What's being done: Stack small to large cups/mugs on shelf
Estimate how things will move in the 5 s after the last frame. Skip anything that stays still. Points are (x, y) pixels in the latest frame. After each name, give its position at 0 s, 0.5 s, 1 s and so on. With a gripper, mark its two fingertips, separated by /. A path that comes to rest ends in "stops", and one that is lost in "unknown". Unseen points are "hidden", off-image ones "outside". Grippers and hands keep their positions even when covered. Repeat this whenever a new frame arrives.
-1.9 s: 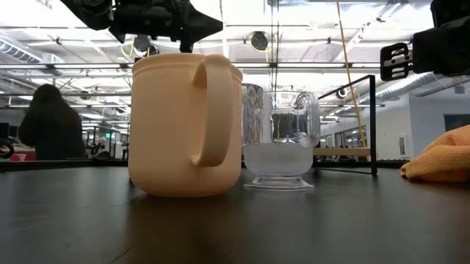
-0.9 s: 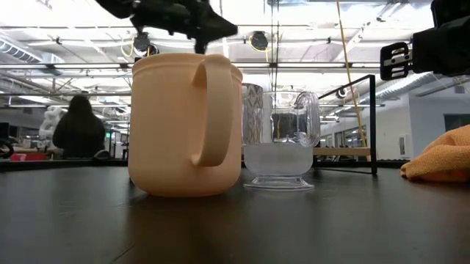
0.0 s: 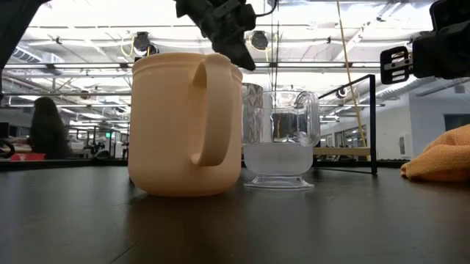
left gripper: (254, 69)/(222, 83) (245, 81)/(217, 93) (242, 84)/(215, 96) (239, 88)/(214, 99) (236, 92)/(213, 101) (235, 97)/(212, 106) (232, 99)/(213, 106) (226, 101)/(216, 106) (222, 103)/(219, 105) (220, 103)/(217, 105) (218, 103)/(215, 105)

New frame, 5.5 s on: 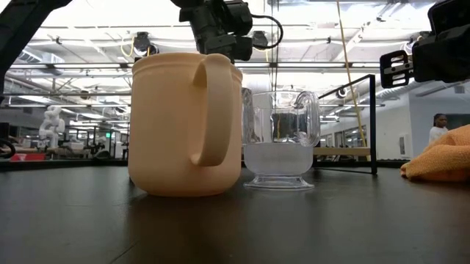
gray patterned mug: (229, 115) hidden hidden (201, 83) hidden hidden hidden hidden hidden hidden hidden
left gripper: (217, 103)/(213, 105) (211, 94)/(207, 96) (205, 86)/(201, 88) (186, 71)/(182, 74) (184, 89)/(180, 92) (184, 99)/(180, 101) (184, 100)/(180, 102) (184, 99)/(180, 101) (185, 98)/(181, 101) (186, 103)/(182, 106) (187, 103)/(183, 106)

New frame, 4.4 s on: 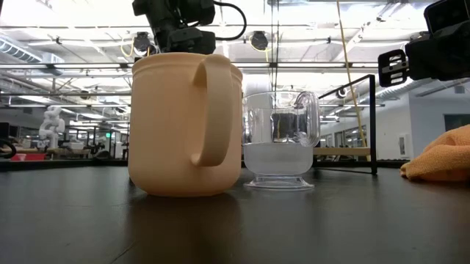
left gripper: (186, 103)/(182, 106) (187, 103)/(183, 106) (188, 103)/(183, 106) (193, 101)/(182, 106) (198, 98)/(179, 106) (203, 94)/(179, 104) (206, 87)/(180, 98) (205, 64)/(178, 79) (195, 53)/(167, 68) (184, 45)/(153, 60) (166, 31)/(130, 42)

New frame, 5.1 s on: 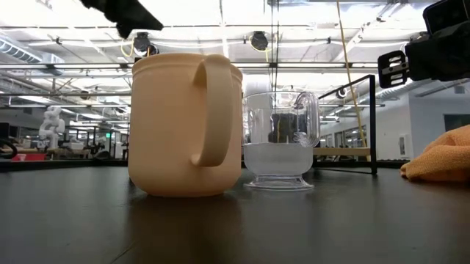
left gripper: (162, 28)/(125, 38) (153, 46)/(116, 61) (150, 44)/(116, 69) (148, 38)/(115, 66) (146, 34)/(115, 64) (146, 34)/(115, 64) (142, 25)/(116, 61) (141, 12)/(120, 56) (144, 4)/(128, 45) (147, 0)/(134, 33) (148, 6)/(131, 35)

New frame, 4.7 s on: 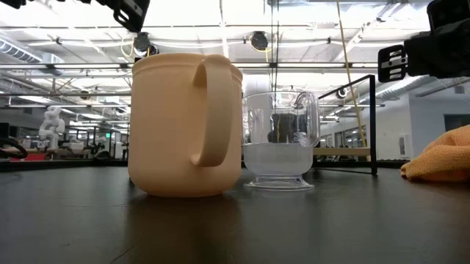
left gripper: (148, 0)/(134, 29) (147, 9)/(128, 39) (158, 7)/(134, 32) (179, 0)/(151, 22) (188, 0)/(160, 21) (193, 34)/(163, 34) (187, 79)/(165, 67) (183, 92)/(171, 81) (183, 90)/(174, 82) (176, 92)/(169, 84) (169, 93)/(164, 87)

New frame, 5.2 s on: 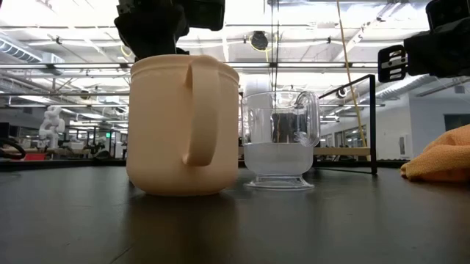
peach plastic mug: (183, 125) (181, 126) (180, 126) (168, 124) (166, 118) (158, 82) (149, 39) (176, 13) (212, 1) (252, 0) (277, 29)
left gripper: (166, 94)/(162, 88) (164, 96)/(161, 91) (163, 98)/(160, 94) (162, 96)/(159, 92) (162, 87)/(159, 83) (150, 55)/(147, 56) (135, 18)/(132, 25) (156, 11)/(151, 26) (188, 5)/(181, 21) (228, 0)/(219, 11) (258, 23)/(249, 33)

